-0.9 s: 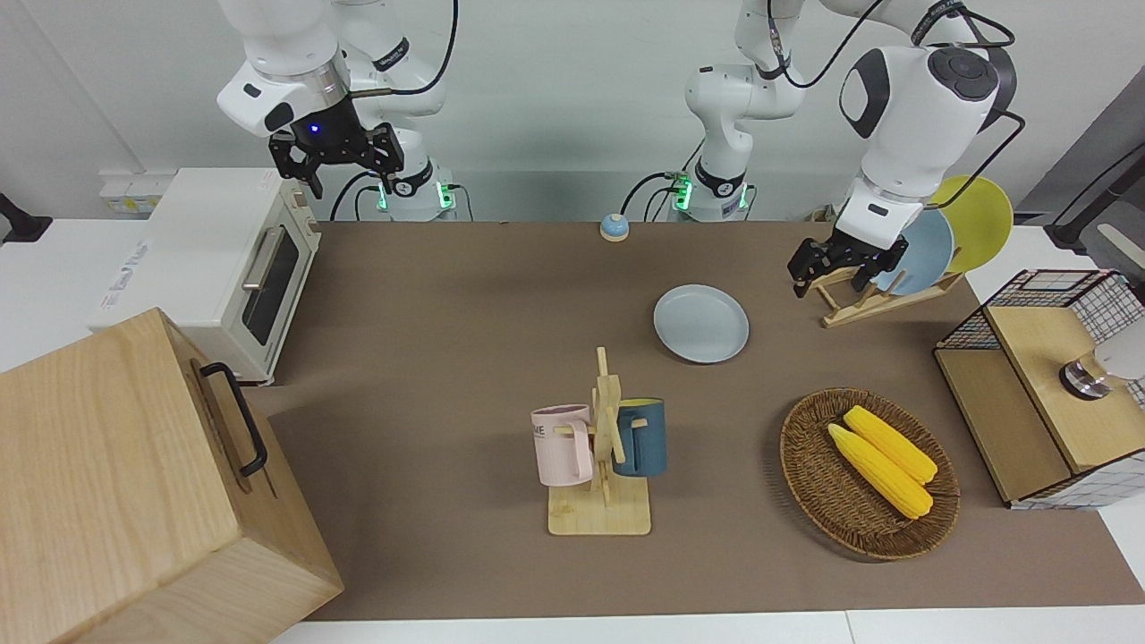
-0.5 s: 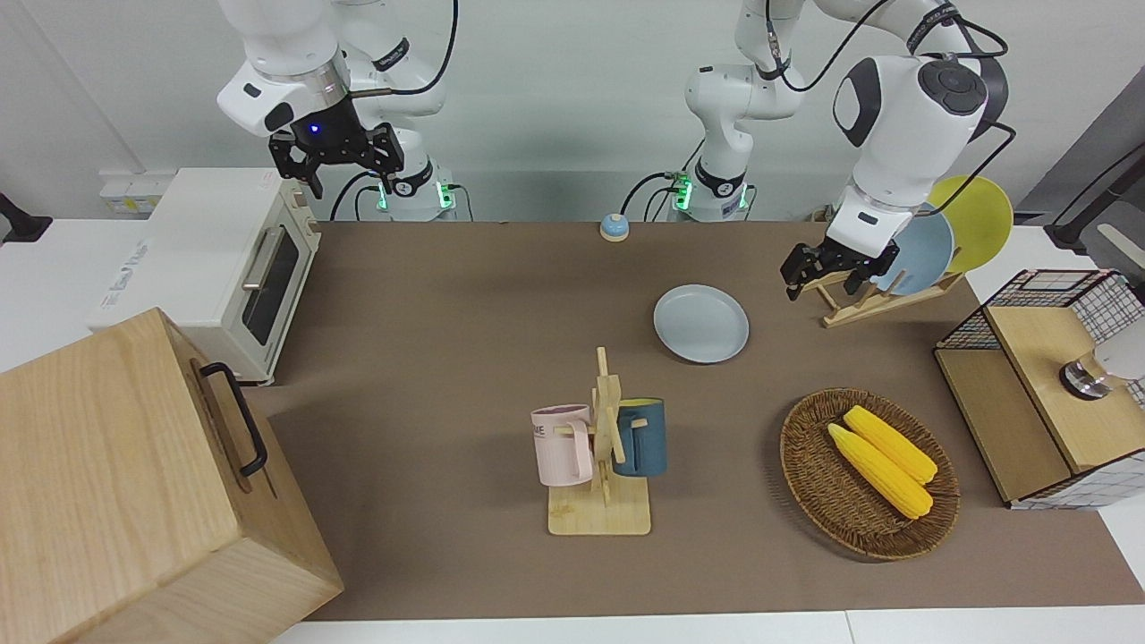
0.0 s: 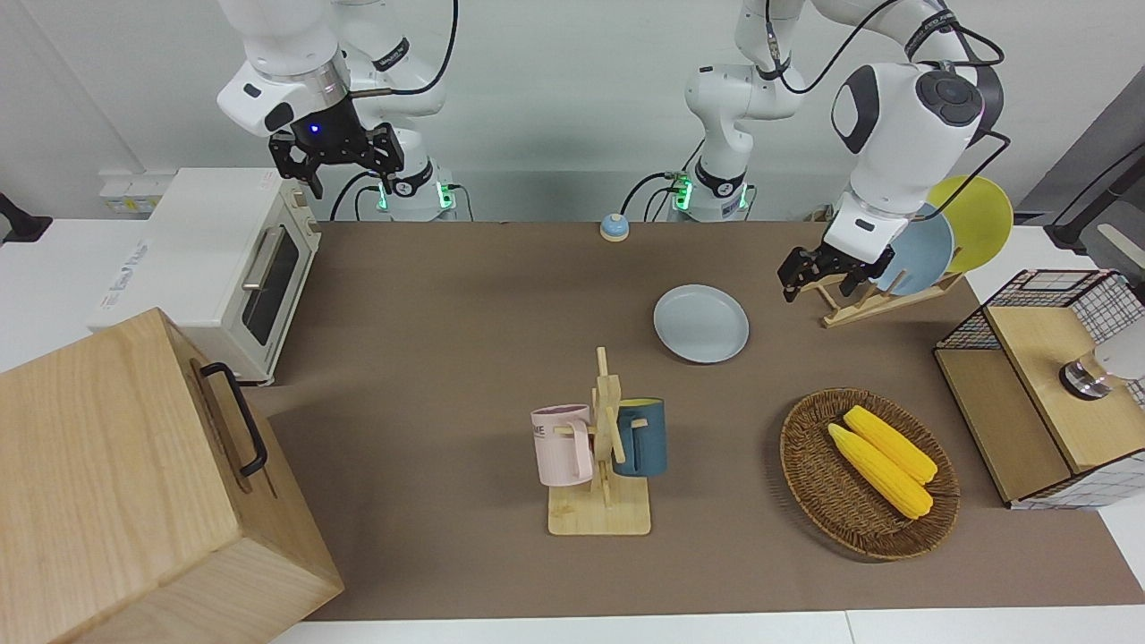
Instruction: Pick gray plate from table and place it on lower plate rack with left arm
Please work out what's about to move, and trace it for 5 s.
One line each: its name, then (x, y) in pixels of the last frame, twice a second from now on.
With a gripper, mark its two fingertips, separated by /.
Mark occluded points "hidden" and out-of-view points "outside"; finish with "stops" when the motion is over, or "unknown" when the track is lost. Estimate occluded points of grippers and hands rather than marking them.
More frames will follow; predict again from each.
gray plate: (701, 324) (701, 324) (701, 324) (701, 324) (703, 323) (706, 323) (713, 323) (762, 310) (819, 272) (856, 251) (864, 259)
robot's left gripper: (790, 297)/(841, 291) (776, 312)/(823, 306) (753, 306)/(796, 300) (730, 299)/(769, 293) (729, 303)/(759, 298) (739, 308)/(743, 307) (750, 309)/(751, 309) (803, 291)/(804, 291) (863, 247)/(865, 247) (904, 227)/(906, 226) (911, 232)/(912, 232)

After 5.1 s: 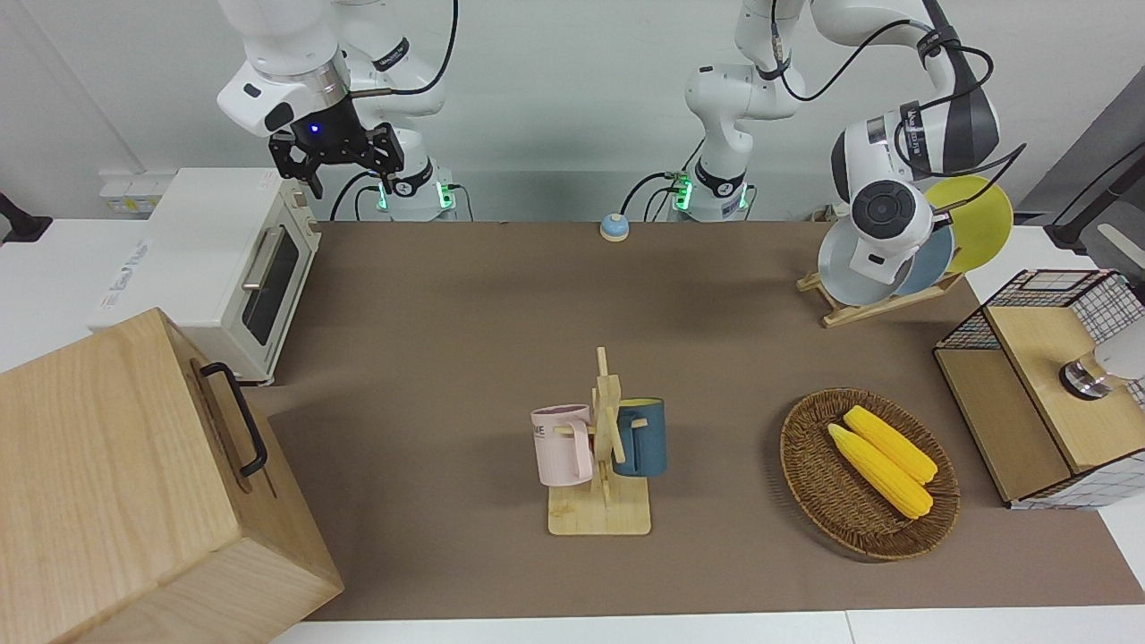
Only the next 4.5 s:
robot's left gripper: (910, 234)/(911, 234) (910, 234)/(911, 234) (895, 228)/(896, 228) (888, 222)/(889, 222) (893, 228)/(894, 227) (873, 243)/(875, 242) (842, 261)/(873, 243) (816, 269)/(861, 242) (783, 295)/(829, 268) (785, 276)/(836, 261)

